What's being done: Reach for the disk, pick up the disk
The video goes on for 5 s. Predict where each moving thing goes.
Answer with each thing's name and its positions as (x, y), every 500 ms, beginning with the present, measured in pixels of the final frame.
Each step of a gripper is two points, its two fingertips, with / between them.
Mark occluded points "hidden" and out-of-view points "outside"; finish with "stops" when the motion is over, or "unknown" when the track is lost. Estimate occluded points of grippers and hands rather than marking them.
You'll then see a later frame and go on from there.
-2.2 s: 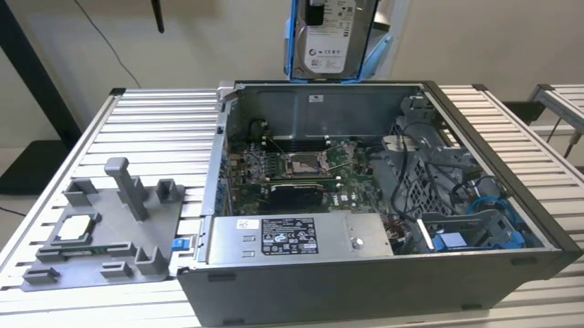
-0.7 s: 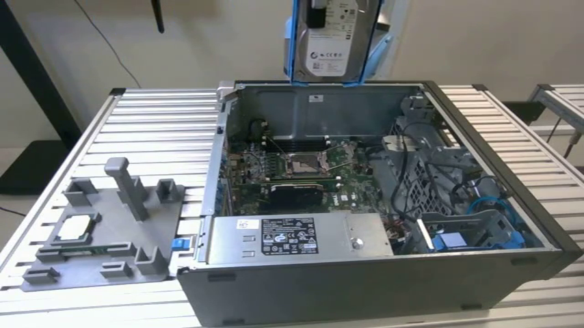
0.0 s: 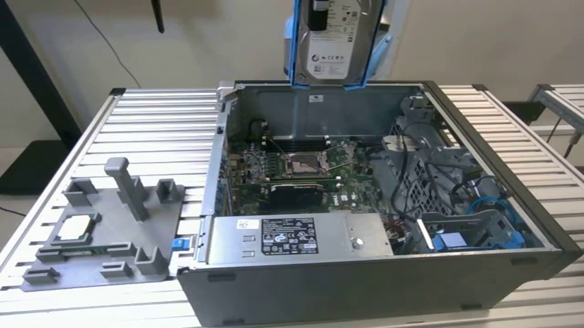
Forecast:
hard disk in blue caddy: (337, 25) (338, 26) (339, 27) (340, 29) (341, 31) (343, 32) (344, 34) (346, 36) (347, 37) stops
gripper: (327, 43)/(327, 43) (328, 44)/(328, 44) (329, 45)/(329, 45) (330, 47)/(330, 47) (331, 49)/(331, 49) (333, 51)/(333, 51) (334, 53)/(334, 53) (335, 54)/(335, 54) (337, 56)/(337, 56) stops

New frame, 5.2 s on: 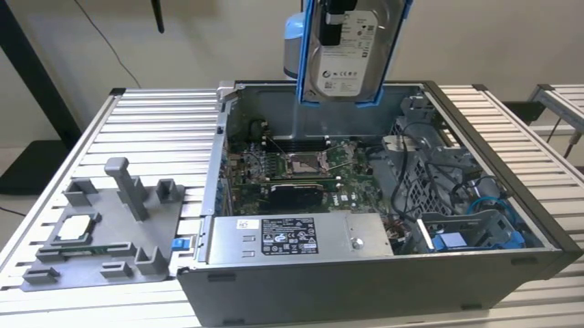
hard disk in blue caddy: (351, 40) (354, 42) (357, 45) (360, 47) (366, 55) (372, 66) (379, 75) (386, 84) (390, 89) stops
gripper: (340, 60)/(340, 60) (342, 62)/(342, 62) (343, 64)/(343, 64) (348, 69)/(348, 69) (353, 80)/(353, 80) (358, 92)/(358, 92) (364, 103)/(364, 103) (370, 112)/(370, 112) (374, 118)/(374, 118) stops

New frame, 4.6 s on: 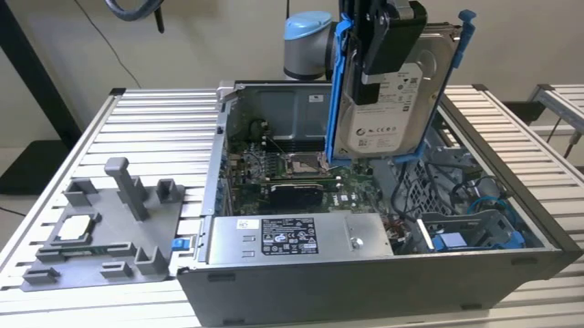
hard disk in blue caddy: (391, 90) (391, 90) (394, 94) (399, 101) (404, 104) (410, 108) (416, 111) (421, 114) (430, 117) (440, 118) (453, 120)
gripper: (374, 118)/(374, 118) (374, 118)/(374, 118) (376, 123)/(376, 123) (380, 132)/(380, 132) (386, 139)/(386, 139) (396, 141)/(396, 141) (404, 141)/(404, 141) (400, 141)/(400, 141) (403, 142)/(403, 142) (416, 143)/(416, 143) (428, 146)/(428, 146)

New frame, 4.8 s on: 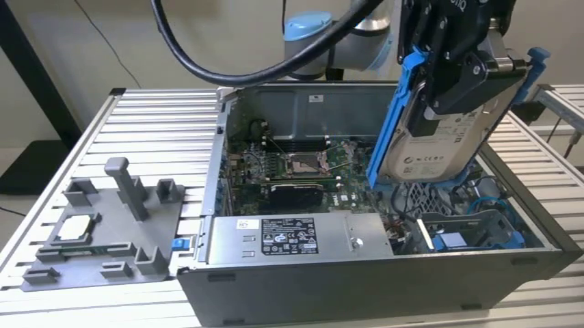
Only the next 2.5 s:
hard disk in blue caddy: (447, 118) (462, 123) (477, 129) (493, 137) (503, 147) (513, 156)
gripper: (423, 145)/(423, 145) (436, 149)/(436, 149) (450, 155)/(450, 155) (464, 162)/(464, 162) (476, 169)/(476, 169) (485, 176)/(485, 176)

